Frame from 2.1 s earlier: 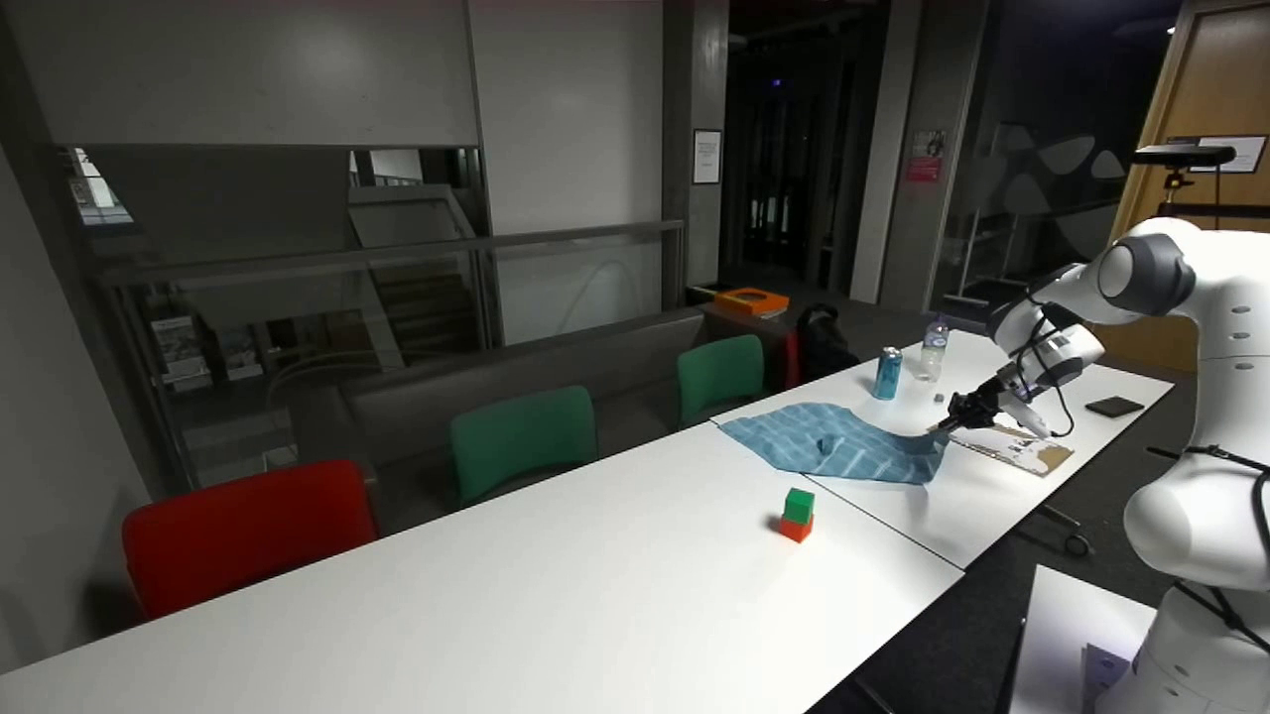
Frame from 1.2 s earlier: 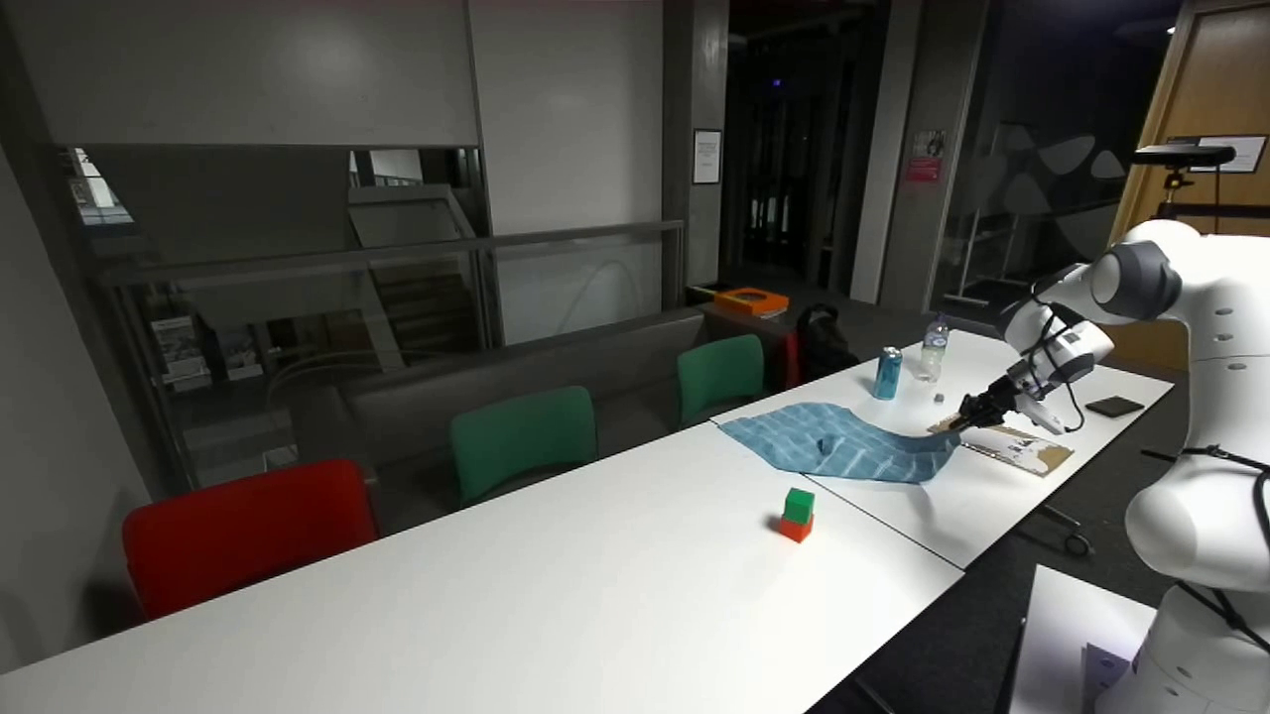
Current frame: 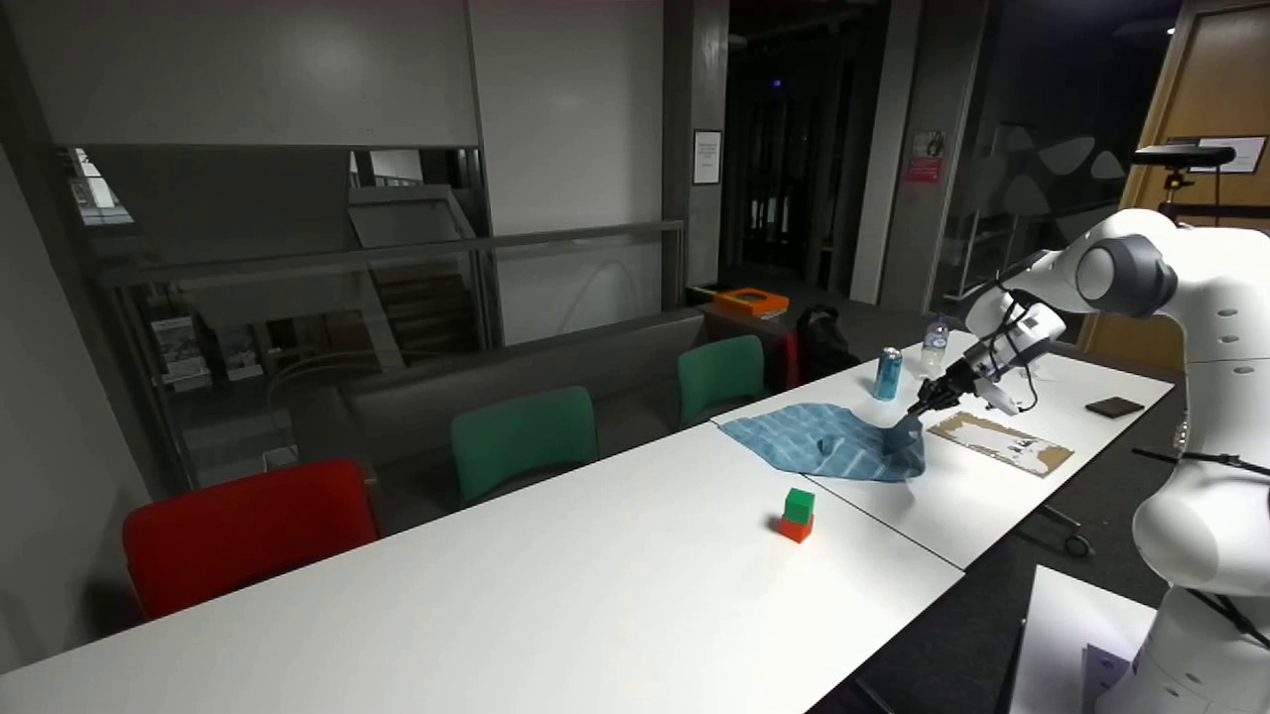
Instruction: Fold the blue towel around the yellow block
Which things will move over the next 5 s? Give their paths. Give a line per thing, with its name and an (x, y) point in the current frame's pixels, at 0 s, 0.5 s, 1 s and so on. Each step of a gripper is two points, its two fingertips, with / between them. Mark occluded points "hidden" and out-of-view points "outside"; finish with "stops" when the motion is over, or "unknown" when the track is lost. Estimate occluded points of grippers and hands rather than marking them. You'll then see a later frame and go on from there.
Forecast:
gripper: (913, 417)/(911, 416) (888, 411)/(886, 410) (874, 391)/(872, 390) (873, 388)/(871, 387) (880, 388)/(879, 387) (883, 385)/(881, 384) (883, 386)/(881, 385) (883, 387)/(881, 386) (875, 386)/(873, 385) (862, 382)/(860, 381) (864, 381)/(861, 380)

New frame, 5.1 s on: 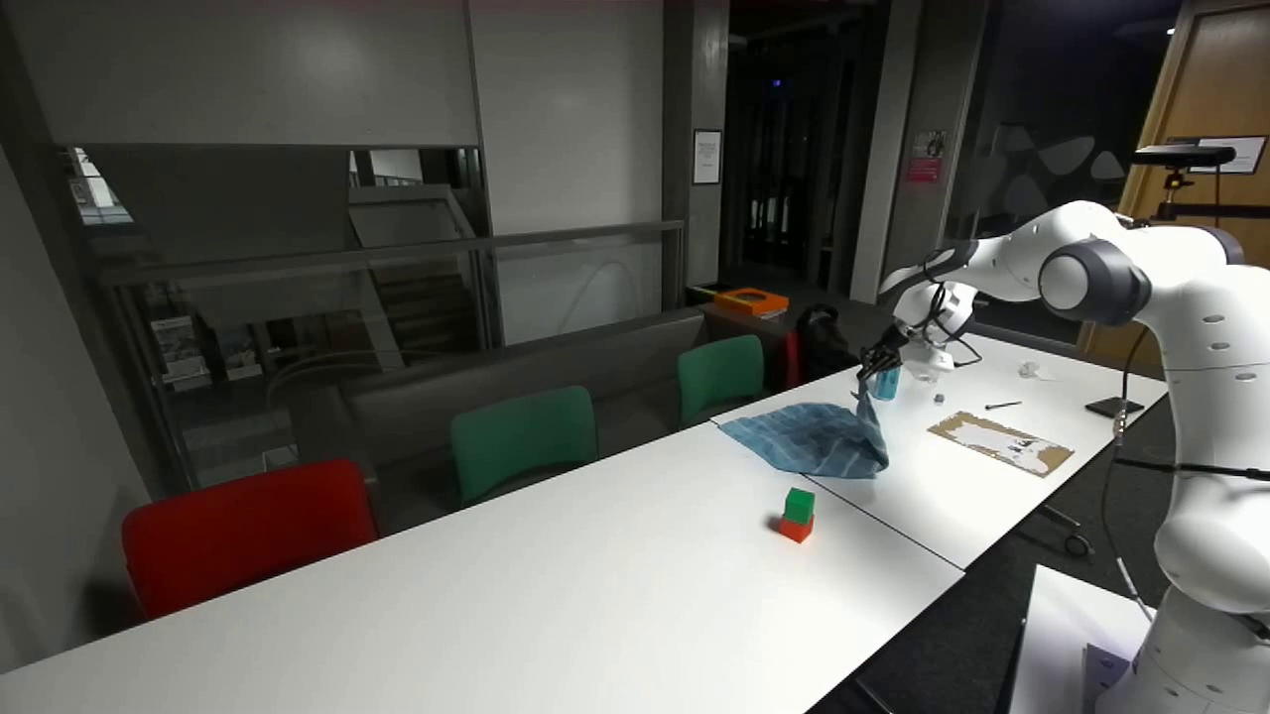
gripper: (863, 380)/(860, 380) (850, 372)/(848, 372) (844, 366)/(834, 366) (854, 362)/(829, 362) (857, 351)/(830, 351) (856, 359)/(832, 360) (859, 373)/(836, 375) (863, 385)/(841, 387) (861, 395)/(840, 395) (870, 405)/(849, 404) (884, 419)/(862, 416)

